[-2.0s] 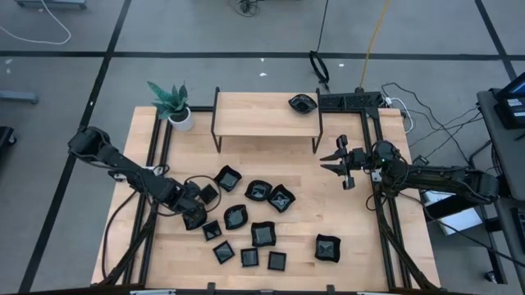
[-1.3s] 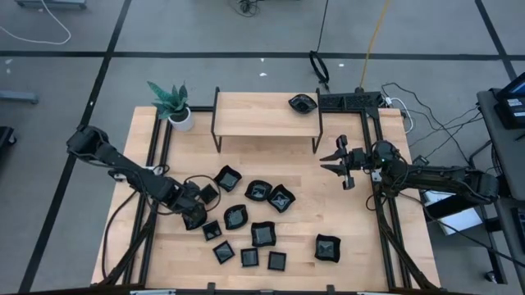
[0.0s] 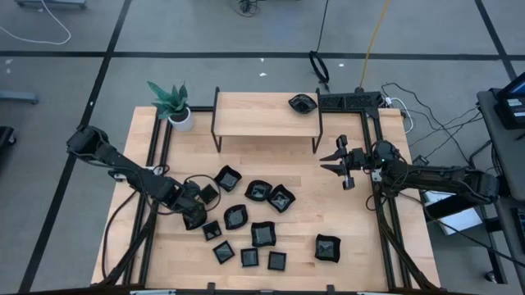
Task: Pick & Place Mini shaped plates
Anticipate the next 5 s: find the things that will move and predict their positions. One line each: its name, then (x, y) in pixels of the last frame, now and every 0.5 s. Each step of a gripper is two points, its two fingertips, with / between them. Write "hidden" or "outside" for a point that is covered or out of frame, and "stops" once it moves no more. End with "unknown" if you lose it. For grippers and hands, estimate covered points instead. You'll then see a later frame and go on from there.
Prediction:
black leaf-shaped mini plate: (194, 217) (196, 217) (203, 215) (222, 199) (248, 167) (268, 148) (273, 143) (273, 143) (273, 143) (277, 132) (282, 117)
robot's left gripper: (187, 207)/(192, 212) (190, 209)/(190, 210) (198, 209)/(198, 209) (218, 194)/(218, 194) (243, 155)/(243, 155) (263, 138)/(263, 138) (265, 136)/(265, 136) (265, 137)/(265, 138) (265, 138)/(265, 139) (267, 149)/(273, 162) (261, 161)/(268, 177)
robot's right gripper: (321, 165)/(320, 161) (321, 165)/(320, 161) (321, 165)/(320, 161) (321, 165)/(320, 161) (319, 161)/(319, 157) (301, 164)/(304, 153) (279, 158)/(281, 147) (278, 150)/(281, 143) (279, 147)/(280, 145) (279, 147)/(279, 147) (283, 135)/(283, 135)

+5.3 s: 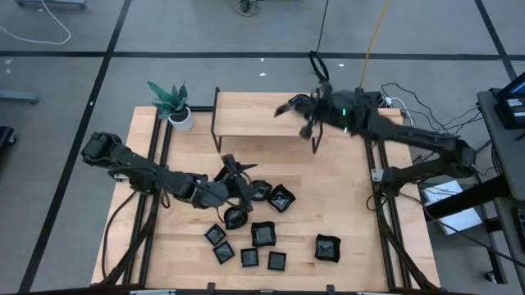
black leaf-shaped mini plate: (285, 108) (298, 95) (304, 98) (306, 102) (303, 102) (295, 98) (295, 98) (297, 102) (299, 102) (293, 94) (293, 98)
robot's right gripper: (293, 102)/(293, 102) (304, 87)/(304, 87) (309, 90)/(309, 90) (316, 94)/(316, 93) (314, 97)/(314, 97) (311, 92)/(311, 92) (301, 88)/(301, 88) (301, 96)/(301, 96) (302, 95)/(302, 95) (298, 92)/(298, 92) (302, 98)/(302, 98)

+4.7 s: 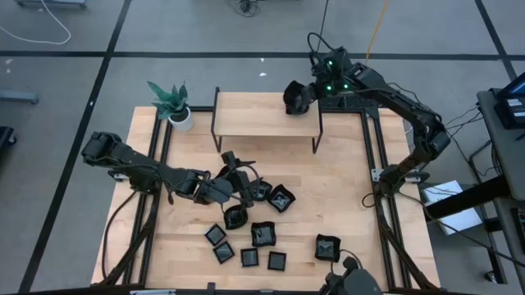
black leaf-shaped mini plate: (295, 93) (292, 101) (297, 109) (296, 108) (296, 108) (296, 108) (298, 107) stops
robot's right gripper: (303, 93)/(303, 93) (300, 101)/(301, 101) (308, 105)/(310, 104) (304, 117)/(306, 114) (306, 122)/(308, 117) (303, 116)/(305, 110) (302, 117)/(302, 114) (302, 115)/(302, 115) (301, 114)/(301, 114) (311, 113)/(311, 113) (304, 103)/(304, 103)

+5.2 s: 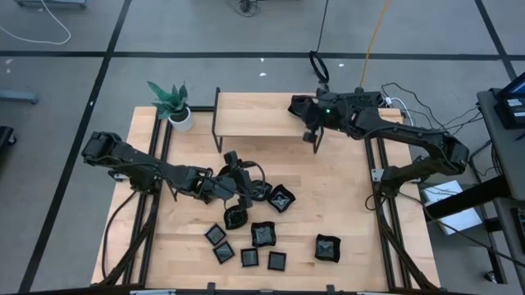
robot's right gripper: (299, 115)/(300, 110) (304, 115)/(306, 110) (306, 115)/(307, 113) (306, 115)/(306, 115) (305, 116)/(305, 116) (302, 110)/(302, 110) (304, 106)/(304, 106) (310, 115)/(310, 115) (309, 117)/(309, 117) (308, 119)/(308, 118) (312, 113)/(312, 110)

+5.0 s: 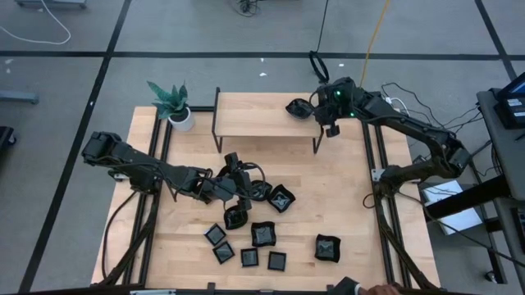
black leaf-shaped mini plate: (235, 216) (235, 216) (235, 216) (235, 216) (235, 216) (235, 217) (235, 218) (236, 223) (242, 208) (254, 187) (259, 168)
robot's left gripper: (258, 166)/(262, 182) (260, 172)/(263, 188) (259, 181)/(261, 198) (251, 184)/(253, 200) (224, 199)/(229, 212) (221, 208)/(228, 219) (224, 211)/(229, 219) (226, 217)/(226, 218) (234, 194)/(234, 194) (247, 176)/(247, 176) (254, 150)/(254, 150)
robot's right gripper: (312, 113)/(312, 110) (305, 110)/(306, 105) (291, 157)/(289, 150) (293, 172)/(291, 164) (311, 165)/(311, 157) (312, 168)/(312, 160) (312, 168)/(312, 160) (312, 169)/(312, 160) (312, 168)/(312, 160) (305, 169)/(305, 161) (281, 163)/(282, 154)

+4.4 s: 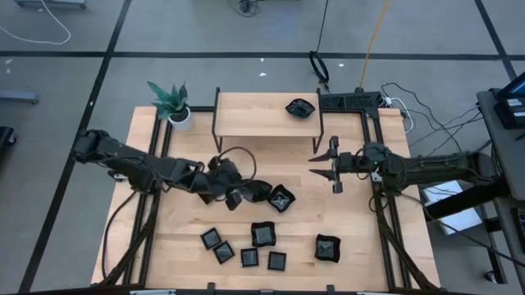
black leaf-shaped mini plate: (253, 191) (258, 171) (262, 160) (262, 161) (262, 162) (264, 163) (267, 166) (286, 106) (302, 105) (301, 109) (301, 113)
robot's left gripper: (245, 180)/(245, 180) (254, 151)/(254, 151) (253, 149)/(253, 149) (254, 153)/(254, 153) (254, 153)/(255, 154) (260, 159)/(260, 160) (264, 162)/(268, 177) (259, 166)/(263, 182) stops
robot's right gripper: (309, 169)/(308, 161) (285, 164)/(286, 155) (270, 162)/(272, 152) (266, 164)/(268, 155) (265, 160)/(266, 152) (266, 156)/(266, 156) (268, 157)/(268, 157) (291, 95)/(291, 95) (302, 94)/(302, 94) (299, 101)/(299, 101) (300, 104)/(300, 102)

